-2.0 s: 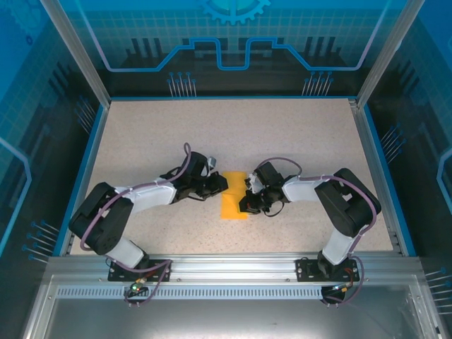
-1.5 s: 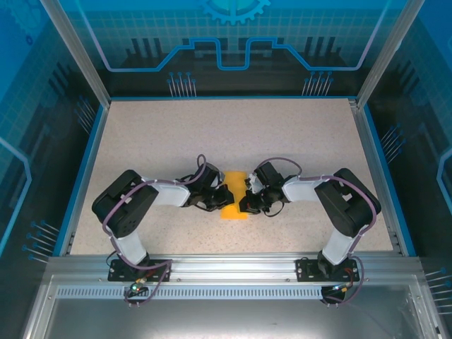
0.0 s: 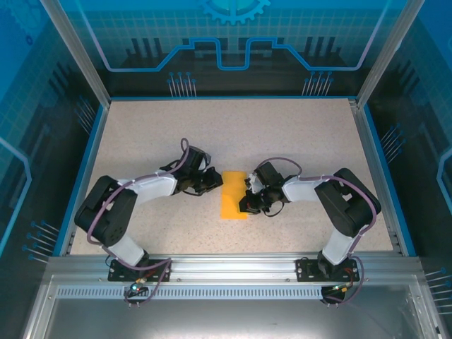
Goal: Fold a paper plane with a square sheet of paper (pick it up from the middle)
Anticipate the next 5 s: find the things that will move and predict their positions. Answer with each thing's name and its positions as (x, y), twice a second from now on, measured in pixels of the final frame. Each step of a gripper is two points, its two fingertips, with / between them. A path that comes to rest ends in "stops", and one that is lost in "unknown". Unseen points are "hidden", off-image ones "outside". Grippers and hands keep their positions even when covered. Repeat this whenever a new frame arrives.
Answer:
robot's left gripper: (220, 184)/(222, 183) (230, 198)/(231, 198) (230, 199)/(230, 199) (230, 199)/(230, 199) (230, 199)/(230, 199) (230, 199)/(230, 199) (230, 199)/(230, 199) (230, 199)/(231, 198) (230, 198)/(231, 197) (229, 198)/(230, 198) (229, 192)/(231, 191)
robot's right gripper: (240, 212)/(240, 212) (240, 211)/(240, 211) (237, 206)/(237, 206) (235, 206)/(235, 206) (239, 211)/(239, 211) (245, 216)/(245, 216) (249, 220)/(250, 220) (247, 203)/(252, 205) (244, 202)/(249, 204) (242, 201)/(246, 203) (243, 202)/(243, 202)

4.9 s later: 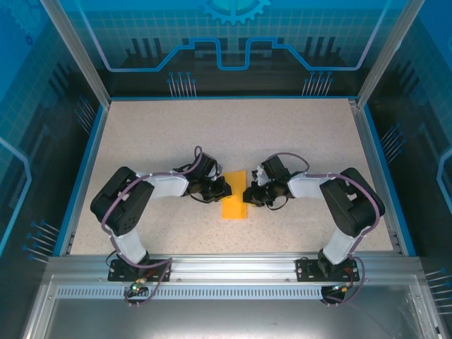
orange paper sheet: (234, 194) (244, 187) hidden hidden (243, 192) (238, 188) stops
robot's left gripper: (229, 196)/(231, 195) (216, 183)/(219, 182) (189, 186)/(196, 182) (172, 191)/(182, 186) (174, 194)/(184, 190) (188, 194)/(198, 190) (221, 187)/(226, 185) (230, 183)/(233, 181) (229, 186)/(233, 185) stops
robot's right gripper: (242, 201)/(244, 202) (249, 193)/(249, 193) (277, 177)/(278, 177) (251, 194)/(252, 194) (233, 198)/(235, 197) (224, 193)/(230, 193) (253, 188)/(260, 191) (247, 190)/(253, 192) (246, 191)/(252, 193) (245, 192)/(250, 193) (244, 187)/(249, 190)

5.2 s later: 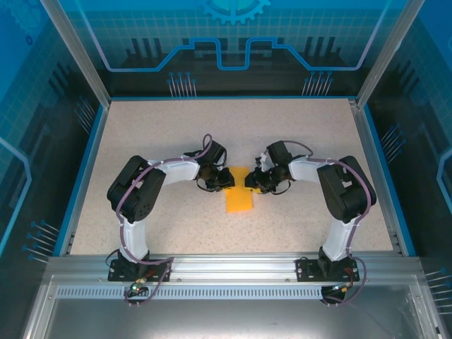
robot's left gripper: (229, 188)/(232, 187) (226, 188)/(233, 186) (232, 200)/(244, 205) (237, 207)/(249, 217) (241, 207)/(245, 211) (242, 205)/(242, 205) (243, 206)/(243, 206) (241, 204)/(242, 204) (235, 196)/(235, 196) (232, 196)/(233, 196) (230, 196)/(230, 196)
robot's right gripper: (244, 187)/(249, 189) (246, 189)/(246, 189) (248, 191)/(248, 191) (247, 190)/(248, 191) (247, 191)/(248, 191) (248, 191)/(250, 193) (249, 178)/(252, 180) (244, 181)/(246, 182) stops

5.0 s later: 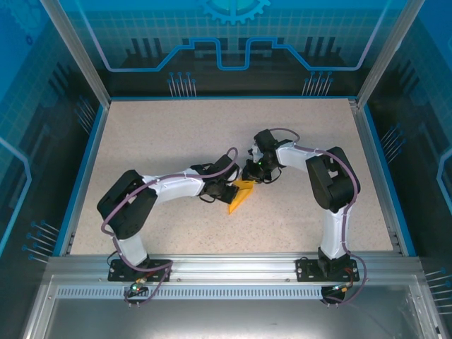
robot's right gripper: (244, 181)/(247, 182) (244, 181)/(247, 182) (244, 181)/(247, 182) (243, 181)/(247, 182) (243, 181)/(247, 182) (243, 181)/(247, 182) (243, 181)/(247, 182) (243, 181)/(247, 182) (245, 182)/(250, 183) (245, 190)/(246, 191) (237, 194)/(238, 194)

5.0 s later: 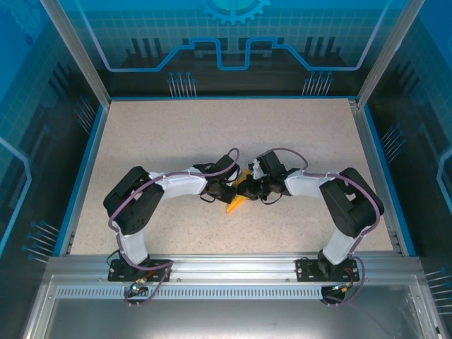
robot's left gripper: (229, 196)/(230, 197) (230, 196)/(231, 196) (230, 196)/(231, 196) (231, 196)/(231, 196) (231, 195)/(232, 196) (231, 195)/(232, 196) (231, 195)/(232, 196) (231, 195)/(232, 196) (231, 195)/(233, 196) (231, 187)/(236, 188) (242, 200)/(244, 199)
robot's right gripper: (237, 194)/(238, 194) (239, 200)/(240, 201) (244, 192)/(245, 193) (245, 194)/(246, 195) (249, 191)/(250, 192) (250, 190)/(251, 191) (252, 190)/(253, 191) (245, 192)/(246, 193) stops

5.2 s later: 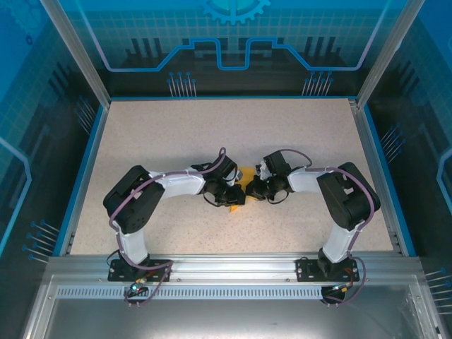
robot's left gripper: (241, 204)/(243, 204) (239, 207)/(241, 206) (237, 207)/(239, 207) (236, 208)/(238, 207) (235, 208)/(237, 208) (233, 210)/(235, 209) (229, 212)/(232, 211) (225, 213)/(228, 213) (234, 204)/(236, 204) stops
robot's right gripper: (246, 195)/(247, 195) (246, 195)/(247, 196) (245, 195)/(246, 195) (245, 195)/(246, 195) (246, 195)/(246, 195) (246, 195)/(246, 195) (246, 195)/(246, 195) (245, 195)/(246, 195) (245, 195)/(246, 195) (242, 194)/(244, 194) (238, 201)/(238, 201)

